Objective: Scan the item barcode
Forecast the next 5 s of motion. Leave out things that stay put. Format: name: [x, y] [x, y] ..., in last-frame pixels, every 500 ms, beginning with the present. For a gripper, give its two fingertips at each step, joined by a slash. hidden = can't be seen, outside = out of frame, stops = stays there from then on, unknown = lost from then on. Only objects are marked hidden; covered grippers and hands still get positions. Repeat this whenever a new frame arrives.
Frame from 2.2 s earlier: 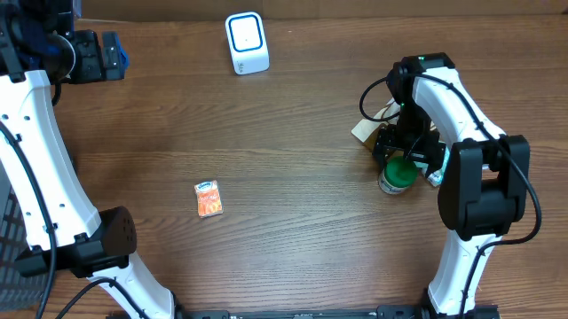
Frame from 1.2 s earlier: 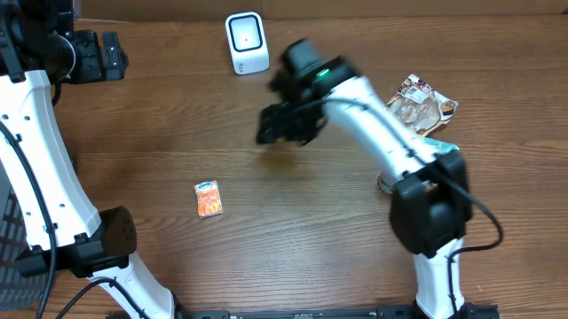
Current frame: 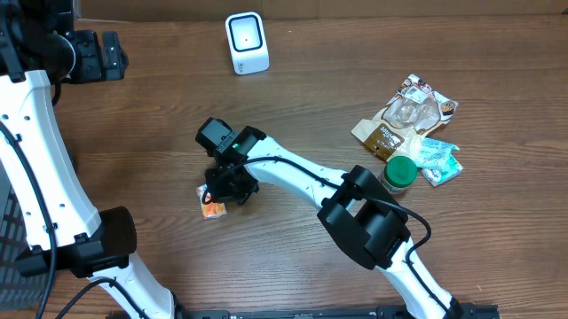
small orange tissue packet: [211, 201] [241, 194] [263, 177] [269, 175] [269, 178] [269, 178] [269, 178] [270, 179] [272, 183] [267, 179] [274, 157]
robot's right gripper: [222, 201]/[222, 201] [270, 170]/[271, 170] [280, 165]/[290, 161] [281, 179]/[290, 175] [283, 178]/[294, 175] [287, 155]/[298, 153] [278, 177]/[289, 175] [279, 184]/[287, 183] [282, 189]/[291, 189] [282, 191]/[282, 191] [281, 165]/[281, 165]

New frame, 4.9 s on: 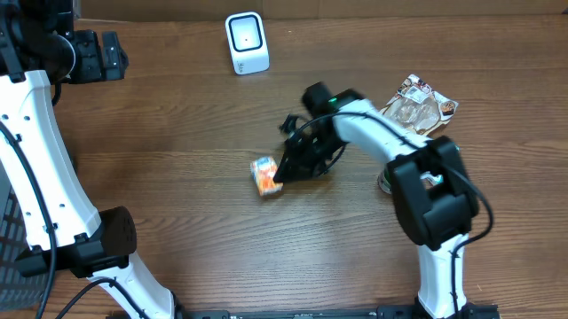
small orange tissue packet: [265, 175] [299, 107] [303, 102] [287, 145] [295, 63] hidden hidden [259, 32] [271, 24] [284, 16] [347, 41]
robot's right gripper: [277, 181]/[277, 181] [309, 122]/[309, 122] [312, 117]/[312, 117] [297, 153]/[297, 153] [307, 71]/[307, 71] [281, 19]/[281, 18] [266, 36]/[266, 36] [268, 34]/[268, 34] [262, 40]/[262, 40] [262, 37]/[262, 37] [393, 65]/[393, 65]

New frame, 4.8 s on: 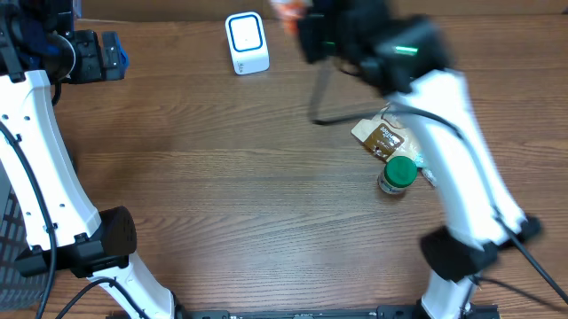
small orange tissue packet: [291, 11] [430, 86] [433, 143] stops
robot's left gripper: [63, 69]/[121, 62] [63, 69]/[121, 62] [63, 69]/[121, 62] [63, 69]/[121, 62] [63, 69]/[121, 62] [63, 69]/[121, 62] [63, 69]/[121, 62] [63, 69]/[121, 62] [63, 69]/[121, 62] [63, 69]/[121, 62] [70, 86]/[127, 78]
robot's right gripper: [322, 28]/[322, 28] [437, 100]/[438, 100] [429, 132]/[443, 140] [433, 123]/[454, 133] [449, 107]/[499, 126] [501, 156]/outside [447, 133]/[505, 131] [407, 173]/[455, 168] [402, 180]/[447, 176] stops

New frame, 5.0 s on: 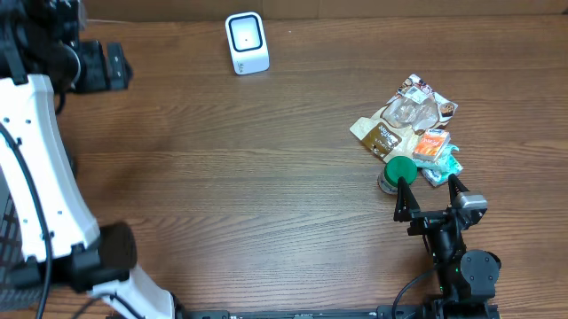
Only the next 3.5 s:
robot's left gripper: [70, 86]/[127, 78] [77, 162]/[138, 154] [119, 163]/[177, 167] [141, 179]/[193, 185] [145, 184]/[195, 190] stops

